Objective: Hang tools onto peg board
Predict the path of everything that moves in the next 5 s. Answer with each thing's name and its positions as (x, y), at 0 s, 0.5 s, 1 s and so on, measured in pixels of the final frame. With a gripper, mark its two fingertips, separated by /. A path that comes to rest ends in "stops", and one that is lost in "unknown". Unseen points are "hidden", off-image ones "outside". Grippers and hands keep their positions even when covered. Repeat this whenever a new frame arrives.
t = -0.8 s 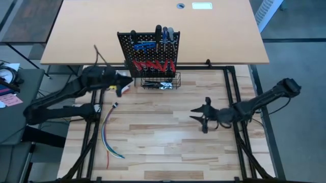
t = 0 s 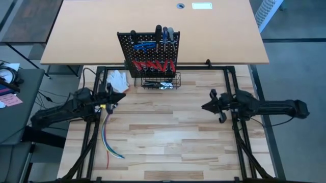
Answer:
robot's left gripper: (126, 95)/(126, 95) (128, 102)/(128, 102) (129, 104)/(129, 104) stops
robot's right gripper: (203, 108)/(202, 107) (207, 116)/(207, 116) (207, 117)/(207, 116) (207, 120)/(206, 120) stops

